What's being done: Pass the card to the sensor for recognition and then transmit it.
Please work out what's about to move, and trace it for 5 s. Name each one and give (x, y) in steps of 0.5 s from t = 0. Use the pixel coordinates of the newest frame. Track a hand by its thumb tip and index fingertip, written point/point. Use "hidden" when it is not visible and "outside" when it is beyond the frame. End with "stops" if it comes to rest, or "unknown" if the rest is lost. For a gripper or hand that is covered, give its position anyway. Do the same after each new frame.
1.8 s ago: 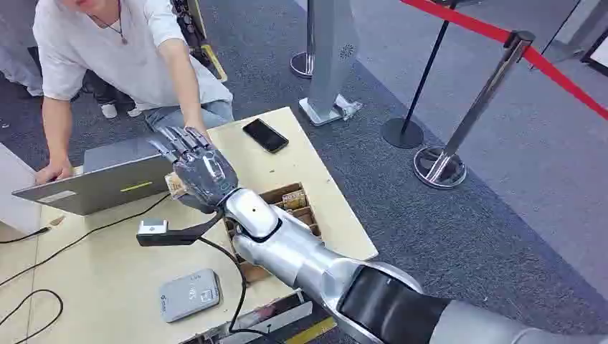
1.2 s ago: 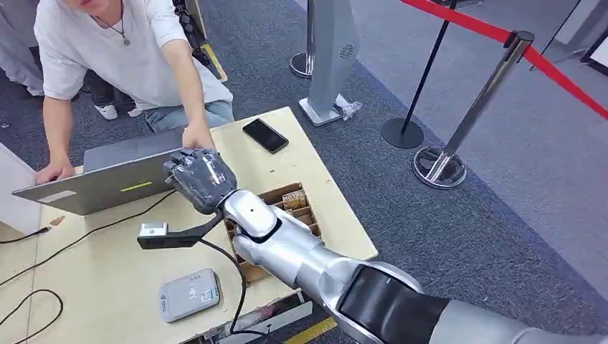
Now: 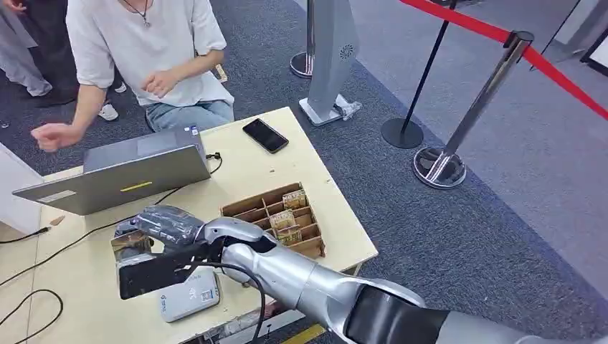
yellow printed card: (131, 247) (145, 284) (164, 296) (168, 291) (171, 287) (177, 278) (185, 271) (184, 274) (176, 279) (150, 277) (143, 200)
robot hand: (123, 254)/(116, 234) (140, 289)/(131, 273) (161, 299)/(153, 285) (165, 293)/(156, 280) (168, 288)/(160, 277) (174, 279)/(166, 269) (181, 273)/(173, 262) (179, 277)/(172, 265) (171, 282)/(163, 269) (146, 281)/(139, 265) (138, 205)/(129, 188)
human hand on the left: (46, 138)/(32, 133) (152, 103)/(155, 116) (159, 103)/(161, 118) (166, 103)/(168, 119) (166, 105)/(166, 120) (163, 105)/(163, 120) (163, 105)/(163, 121) (163, 105)/(163, 121) (163, 105)/(163, 121) (163, 104)/(163, 120) (177, 98)/(181, 108)
human hand on the right: (149, 77)/(143, 87) (185, 63)/(177, 72) (193, 73)/(182, 84) (196, 75)/(187, 86) (195, 79)/(185, 89) (191, 81)/(182, 91) (191, 81)/(182, 91) (191, 81)/(182, 91) (191, 81)/(182, 91) (191, 81)/(182, 91) (187, 74)/(179, 93)

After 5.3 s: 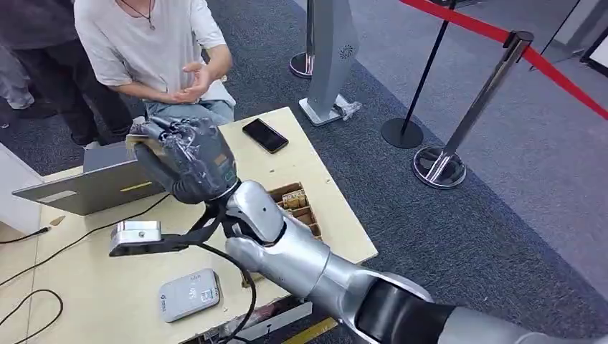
yellow printed card: (145, 145) (175, 123) (171, 86) (151, 36) hidden hidden hidden (180, 113) stops
robot hand: (139, 149)/(128, 133) (170, 132)/(161, 116) (170, 151)/(164, 111) (153, 169)/(156, 99) (145, 166)/(155, 97) (145, 164)/(156, 96) (164, 169)/(163, 109) (235, 191)/(188, 151) (213, 193)/(180, 134) (222, 205)/(181, 155) (220, 223)/(197, 161)
human hand on the left: (187, 93)/(195, 99) (187, 101)/(193, 107) (181, 100)/(188, 108) (174, 98)/(181, 107) (176, 92)/(185, 101) (176, 92)/(184, 102) (178, 95)/(183, 107) (189, 98)/(193, 109) stops
human hand on the right: (184, 68)/(176, 95) (187, 99)/(194, 117) (180, 83)/(181, 94) (169, 50)/(166, 58) (193, 86)/(195, 98) (190, 88)/(198, 103) (181, 92)/(183, 107) (174, 106)/(180, 121) stops

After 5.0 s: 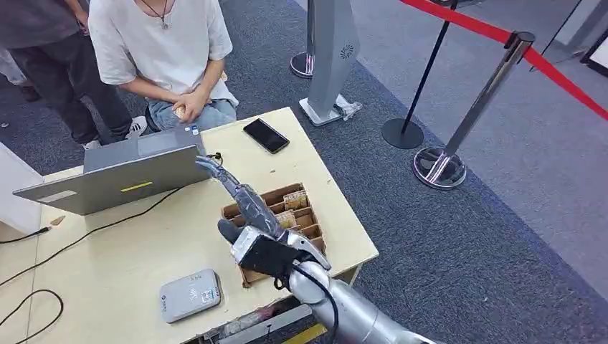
robot hand: (220, 223)/(197, 161) (209, 250)/(207, 176) (204, 271)/(205, 196) (213, 263)/(204, 197) (222, 255)/(202, 198) (232, 246)/(209, 199) (242, 236)/(221, 199) (244, 231)/(232, 210) (245, 231)/(233, 211) (245, 232)/(231, 209) (247, 227)/(236, 205)
human hand on the left: (191, 97)/(198, 107) (198, 94)/(207, 101) (201, 90)/(209, 97) stops
human hand on the right: (175, 105)/(181, 120) (182, 80)/(181, 92) (171, 4)/(168, 3) (170, 4)/(167, 2) (169, 5)/(165, 1) (168, 5)/(164, 1) (167, 5)/(163, 1) (173, 10)/(169, 6) (173, 35)/(172, 37) (172, 65)/(174, 75) (174, 66)/(177, 77)

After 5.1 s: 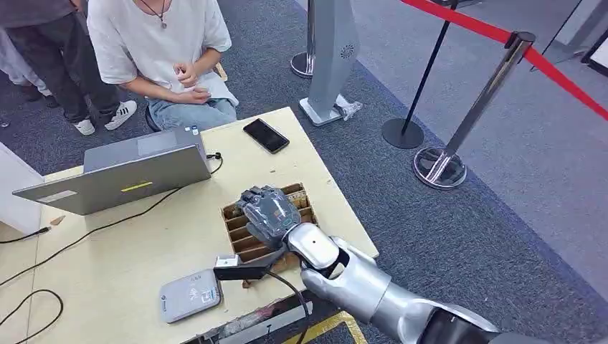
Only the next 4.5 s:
robot hand: (248, 226)/(237, 204) (243, 221)/(232, 200) (243, 222)/(231, 200) (243, 222)/(231, 200) (243, 222)/(231, 201) (245, 221)/(233, 201) (246, 220)/(236, 201) (248, 219)/(238, 201) (232, 186)/(225, 172) (219, 160)/(215, 148)
human hand on the right: (175, 67)/(178, 77) (178, 66)/(181, 76) (179, 65)/(182, 75) (180, 65)/(183, 75) (181, 65)/(184, 74) (180, 65)/(184, 74) (180, 65)/(184, 74) (180, 65)/(184, 74) (208, 71)/(199, 83) (231, 76)/(211, 89)

